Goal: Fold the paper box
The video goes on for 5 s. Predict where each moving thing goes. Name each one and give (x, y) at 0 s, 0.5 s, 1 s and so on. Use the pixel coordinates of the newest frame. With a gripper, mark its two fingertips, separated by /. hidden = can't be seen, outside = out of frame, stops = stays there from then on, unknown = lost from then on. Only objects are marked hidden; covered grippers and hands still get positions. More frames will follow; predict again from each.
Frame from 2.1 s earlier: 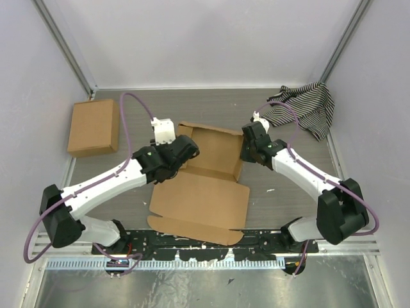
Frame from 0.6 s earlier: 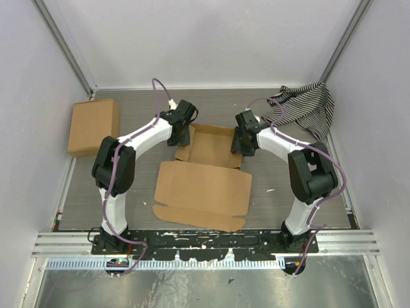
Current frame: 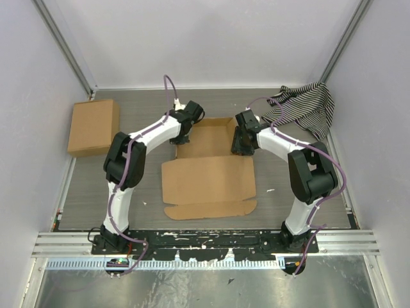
brown cardboard box with hinged lid: (209, 169) (210, 170) (211, 170) (212, 169) (214, 168) (215, 169) (215, 169) (217, 166) (223, 159) (227, 160) (221, 165)
robot's left gripper: (175, 143)/(175, 143) (170, 147)/(179, 148) (168, 141)/(180, 141) (163, 147)/(174, 147) (156, 149)/(167, 148) (152, 152)/(163, 151) (142, 153)/(154, 151) (136, 161)/(149, 158) (136, 162)/(149, 160) (137, 162)/(149, 160) (145, 147)/(160, 145)
robot's right gripper: (234, 152)/(242, 154) (233, 152)/(242, 154) (230, 137)/(239, 139) (238, 142)/(238, 142) (242, 140)/(243, 140) (241, 139)/(251, 138) (200, 123)/(212, 120) (180, 143)/(191, 141) (184, 147)/(185, 147) (195, 170)/(196, 169) (204, 193)/(205, 183)

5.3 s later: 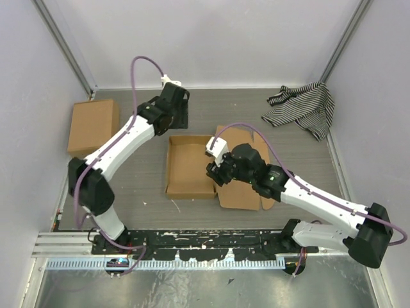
brown cardboard box with hinged lid: (218, 167) (218, 167) (218, 167) (224, 156) (216, 151) (205, 159) (202, 161) stops
robot's left gripper: (167, 123)/(183, 123) (182, 132)/(194, 137) (190, 129)/(200, 134) (194, 134)/(196, 135) (183, 146)/(183, 146) (170, 171)/(170, 171) (170, 177)/(170, 177) (169, 175)/(169, 175) (170, 172)/(170, 172) (166, 174)/(169, 174) (157, 157)/(172, 155)
robot's right gripper: (207, 173)/(214, 163) (213, 181)/(222, 175) (213, 181)/(223, 175) (218, 178)/(228, 171) (231, 157)/(240, 155) (234, 149)/(247, 152) (230, 173)/(241, 173) (237, 175)/(238, 174) (236, 171)/(237, 171) (230, 174)/(242, 174) (233, 144)/(247, 146)

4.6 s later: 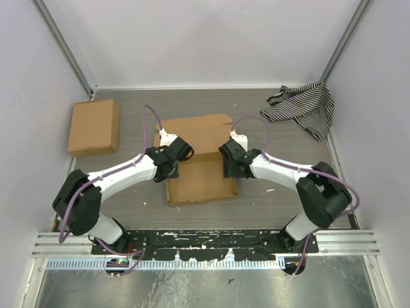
robot's left gripper: (164, 173)/(171, 173) (147, 148)/(161, 145) (149, 149)/(161, 145) (154, 149)/(164, 145) (158, 147)/(165, 144) (162, 146)/(168, 144) (175, 141)/(181, 139) (175, 143)/(180, 142) (171, 143)/(171, 143) (170, 143)/(170, 143) (168, 141)/(168, 141)
robot's right gripper: (230, 174)/(242, 173) (237, 135)/(251, 138) (238, 136)/(252, 141) (229, 137)/(238, 141) (228, 141)/(232, 142) (227, 142)/(232, 142) (226, 142)/(232, 143) (226, 142)/(232, 142) (230, 134)/(239, 135) (232, 127)/(241, 129) (235, 129)/(245, 130)

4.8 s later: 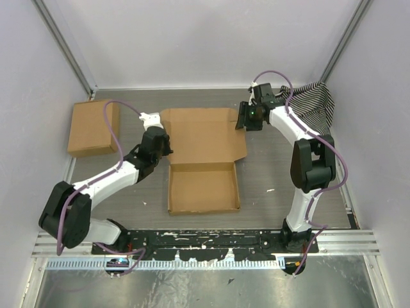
brown cardboard box with hinged lid: (204, 160) (204, 159) (204, 158) (205, 157) (207, 156) (208, 155) (204, 158) (199, 155) (198, 152) (205, 141) (208, 138)
robot's left gripper: (168, 142)/(168, 142) (169, 139)/(169, 139) (163, 137)/(170, 137) (153, 114)/(166, 112) (154, 131)/(164, 131) (157, 131)/(167, 131) (166, 128)/(166, 128) (159, 126)/(159, 126) (161, 125)/(161, 125) (169, 112)/(169, 112) (175, 110)/(175, 110)
robot's right gripper: (236, 129)/(246, 130) (236, 124)/(239, 125) (235, 124)/(236, 124) (237, 114)/(237, 114) (240, 117)/(241, 116) (240, 118)/(240, 118) (236, 118)/(240, 117) (236, 123)/(245, 121) (234, 124)/(235, 124) (239, 109)/(239, 109) (242, 111)/(242, 111)

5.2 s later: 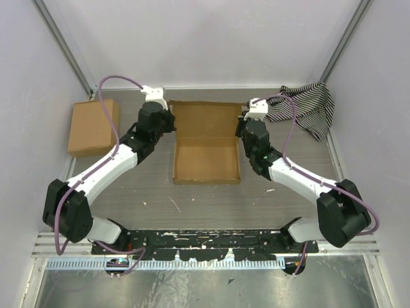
brown cardboard box with hinged lid: (207, 142) (207, 151) (206, 154) (206, 158) (206, 161) (206, 165) (207, 160) (207, 156) (206, 152) (206, 149) (206, 147)
robot's left gripper: (174, 117)/(174, 117) (172, 131)/(172, 131) (160, 153)/(165, 153) (138, 143)/(150, 140) (146, 137)/(162, 137) (141, 163)/(156, 162) (150, 158)/(165, 158) (152, 146)/(167, 145) (151, 143)/(167, 144) (157, 139)/(168, 139) (165, 134)/(165, 134)
robot's right gripper: (240, 117)/(241, 117) (239, 127)/(241, 127) (245, 151)/(254, 152) (252, 142)/(267, 143) (246, 138)/(267, 138) (248, 160)/(267, 157) (237, 150)/(253, 147) (225, 126)/(240, 122) (220, 122)/(235, 118) (219, 120)/(234, 116) (233, 120)/(248, 118)

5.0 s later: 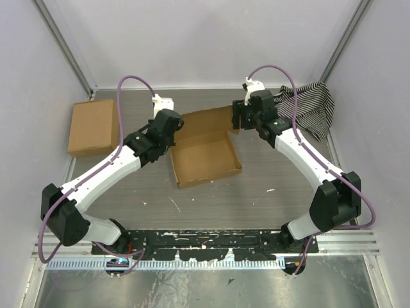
brown cardboard box with hinged lid: (206, 147) (206, 146) (207, 143) (209, 138) (209, 140) (208, 145) (208, 151) (208, 157) (206, 158) (204, 156) (202, 153)
robot's left gripper: (165, 134)/(165, 134) (167, 134)/(167, 134) (170, 128)/(170, 128) (173, 124)/(173, 124) (175, 124)/(175, 124) (165, 143)/(174, 143) (158, 153)/(171, 152) (157, 157)/(171, 157) (156, 177)/(169, 175) (156, 174)/(168, 172) (154, 171)/(167, 169)
robot's right gripper: (233, 120)/(248, 118) (232, 119)/(241, 117) (235, 121)/(236, 120) (237, 116)/(238, 116) (237, 119)/(238, 119) (233, 145)/(243, 144) (240, 154)/(253, 152) (237, 151)/(252, 150) (245, 164)/(264, 169) (235, 167)/(250, 172) (234, 151)/(246, 154)

